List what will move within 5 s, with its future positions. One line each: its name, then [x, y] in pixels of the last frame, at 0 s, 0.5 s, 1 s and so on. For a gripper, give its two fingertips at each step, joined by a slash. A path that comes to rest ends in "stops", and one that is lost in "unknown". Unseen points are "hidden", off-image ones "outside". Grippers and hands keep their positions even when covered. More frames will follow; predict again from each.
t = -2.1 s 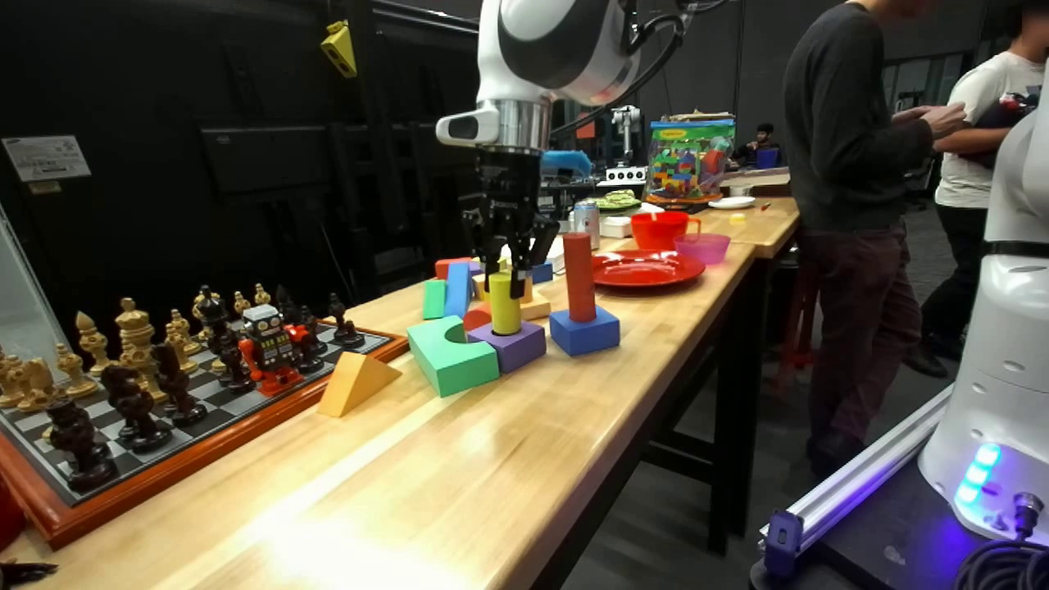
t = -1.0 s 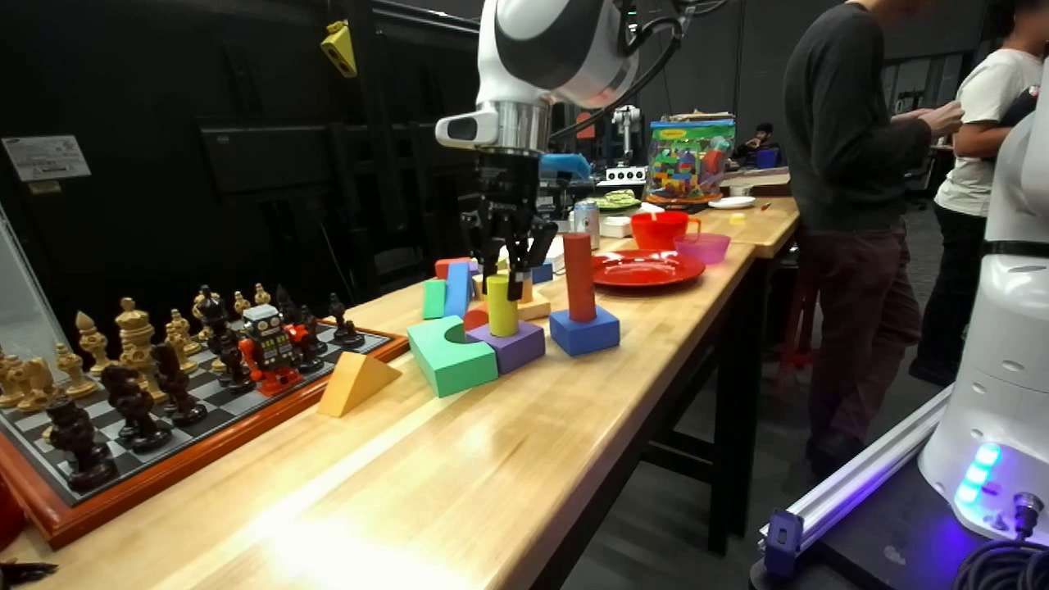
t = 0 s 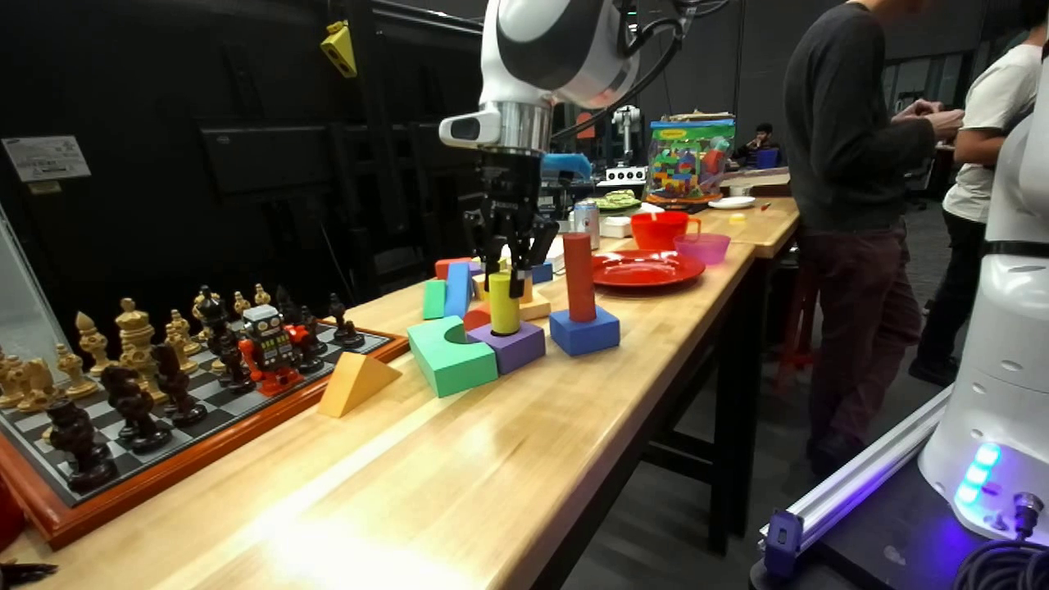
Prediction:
gripper: [493, 293]/[515, 299] [491, 293]/[513, 299] [489, 296]/[511, 301] [485, 296]/[507, 301] [487, 293]/[505, 297] [487, 293]/[504, 297] [485, 294]/[502, 300] [486, 295]/[503, 303] [489, 298]/[506, 307] [494, 302]/[511, 311] [510, 307]/[527, 316]

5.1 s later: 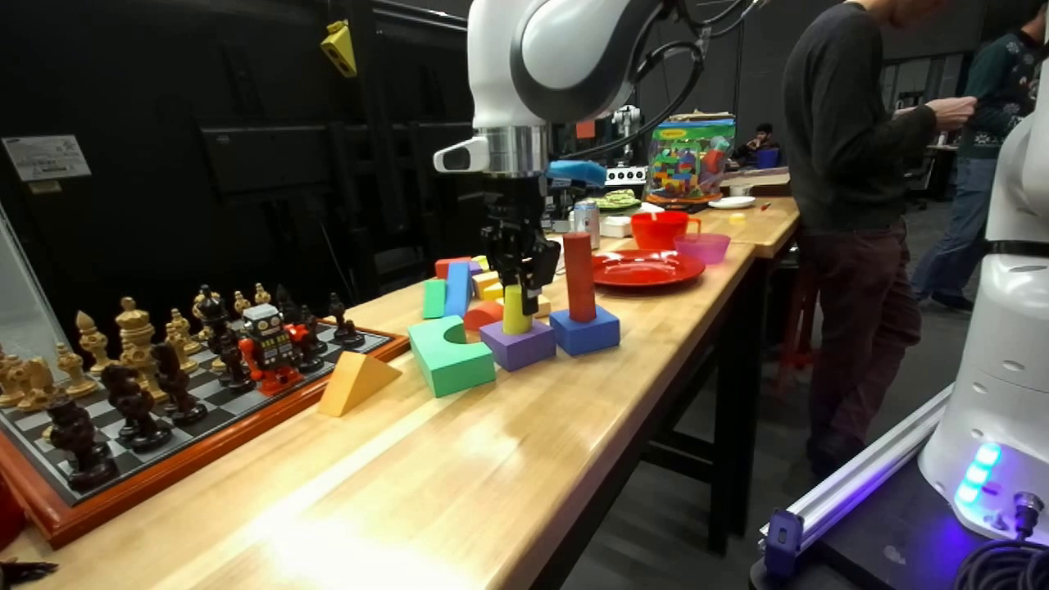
gripper: [512, 307]/[529, 315] [512, 308]/[529, 316] [511, 311]/[528, 319] [510, 320]/[527, 326] [510, 326]/[532, 332] [505, 323]/[547, 334] [504, 322]/[546, 334] [491, 307]/[535, 323] [466, 252]/[508, 276] [469, 148]/[492, 181] [516, 92]/[522, 124]

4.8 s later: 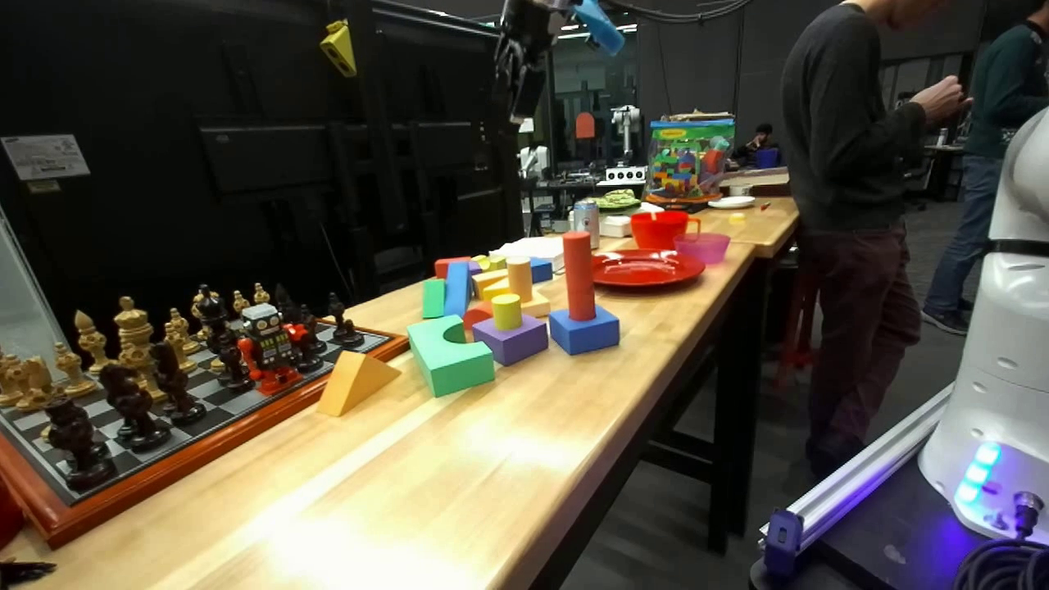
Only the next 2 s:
gripper: [496, 104]/[507, 137] [545, 96]/[545, 125] [569, 128]/[569, 152] [556, 146]/[560, 169] [553, 147]/[558, 170]

